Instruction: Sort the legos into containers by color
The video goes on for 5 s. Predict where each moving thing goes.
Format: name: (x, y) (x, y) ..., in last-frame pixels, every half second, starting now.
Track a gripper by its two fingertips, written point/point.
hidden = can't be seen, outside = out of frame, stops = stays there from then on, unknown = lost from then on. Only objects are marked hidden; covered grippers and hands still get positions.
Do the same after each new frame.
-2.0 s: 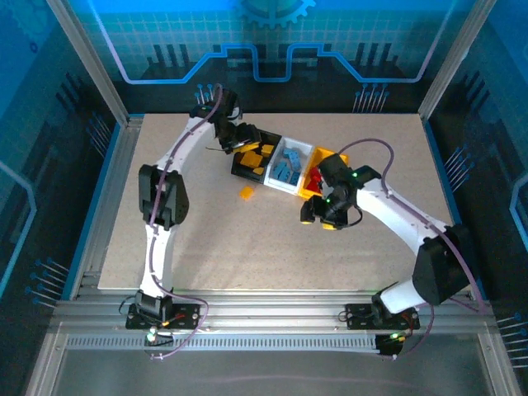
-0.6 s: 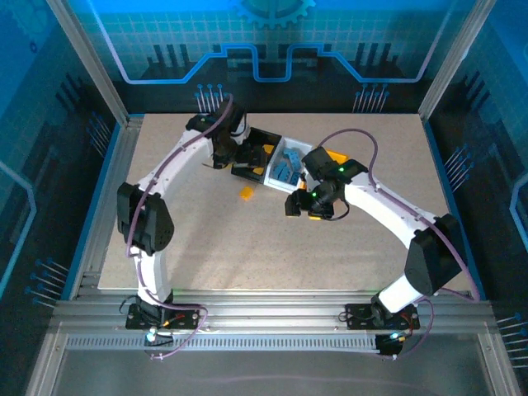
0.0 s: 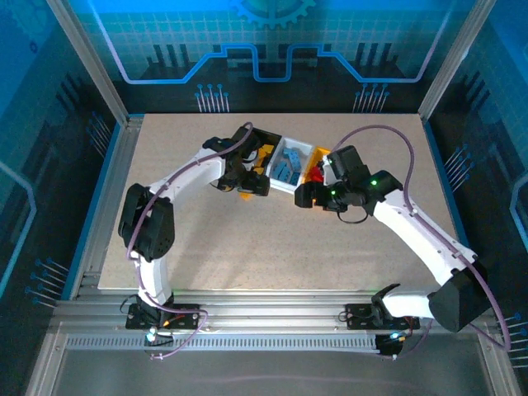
small orange-yellow lego brick: (247, 193) (247, 193) (247, 193) (247, 193) (247, 193) (243, 200) (237, 212) (235, 213) (232, 195) (221, 163) (235, 150)
robot's left gripper: (234, 188)/(261, 193) (235, 193)/(257, 201) (238, 189)/(257, 198) (238, 189)/(255, 197) (239, 190)/(252, 196) (241, 193)/(250, 196) (233, 210)/(242, 212) (232, 214)/(241, 212) (228, 192)/(236, 188) (219, 162)/(227, 156) (234, 150)/(240, 144)
robot's right gripper: (298, 200)/(319, 202) (301, 204)/(322, 208) (302, 205)/(322, 210) (302, 204)/(322, 210) (302, 205)/(322, 211) (301, 205)/(321, 211) (297, 207)/(317, 213) (278, 197)/(297, 203) (261, 183)/(279, 189) (258, 177)/(279, 182) (271, 181)/(294, 186)

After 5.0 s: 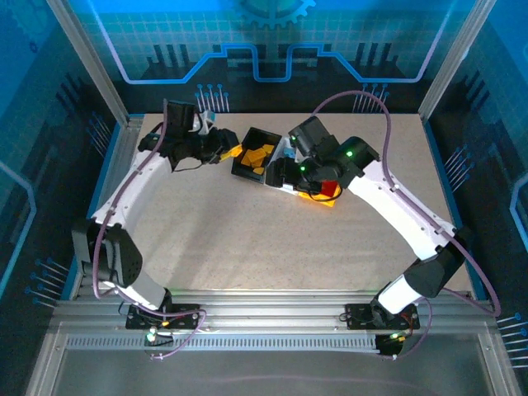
small orange-yellow lego brick: (235, 150) (246, 142) (253, 145) (255, 152) stops
robot's left gripper: (234, 150)/(240, 144) (243, 138)/(248, 132) (253, 143)/(259, 138) (253, 146)/(261, 139) (252, 147)/(262, 139) (244, 144)/(255, 136) (246, 207)/(268, 197) (207, 200)/(234, 192) (160, 211)/(190, 202) (151, 201)/(181, 190) (153, 194)/(181, 187)
robot's right gripper: (271, 181)/(294, 187) (275, 180)/(298, 185) (300, 199)/(324, 206) (320, 209)/(343, 219) (318, 208)/(341, 219) (315, 208)/(338, 219) (309, 204)/(340, 213) (318, 173)/(352, 171) (344, 165)/(375, 161) (343, 186)/(371, 183) (342, 184)/(370, 181)

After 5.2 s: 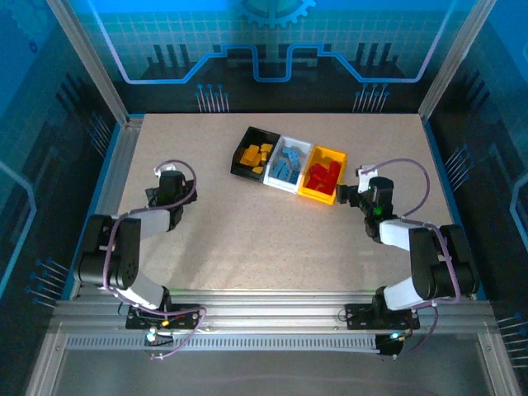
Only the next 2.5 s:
robot's left gripper: (157, 190)/(185, 185) (171, 186)/(198, 185) stops

